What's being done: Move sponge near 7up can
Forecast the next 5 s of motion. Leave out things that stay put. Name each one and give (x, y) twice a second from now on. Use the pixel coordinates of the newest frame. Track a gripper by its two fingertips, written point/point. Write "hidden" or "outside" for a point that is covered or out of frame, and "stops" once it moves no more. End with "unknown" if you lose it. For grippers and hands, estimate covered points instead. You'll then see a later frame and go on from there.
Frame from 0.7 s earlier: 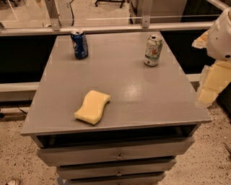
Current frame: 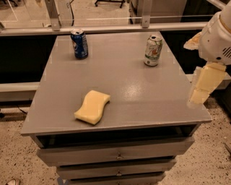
yellow sponge: (92, 107) (92, 107) (92, 107) (92, 107) (92, 107) (92, 107) (98, 104) (107, 101) (121, 94) (136, 86) (147, 82)
robot gripper: (193, 106)/(185, 46) (160, 109)/(156, 56) (126, 112)/(127, 65) (112, 117)/(117, 73) (101, 124)/(109, 80) (93, 126)/(104, 86) (96, 121)/(106, 89) (105, 114)/(112, 91) (119, 107)/(125, 85) (135, 100)/(139, 78) (146, 94)/(151, 74)

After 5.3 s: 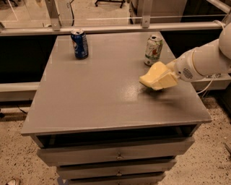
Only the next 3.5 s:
yellow sponge: (156, 76) (163, 70) (165, 66) (165, 63) (165, 60) (165, 63) stops
robot gripper: (154, 87)/(159, 69) (161, 80)/(164, 64) (163, 76)/(166, 60) (162, 73)/(165, 58) (162, 70)/(165, 55) (157, 74)/(163, 47) (159, 74)/(167, 45) (162, 74)/(172, 45)

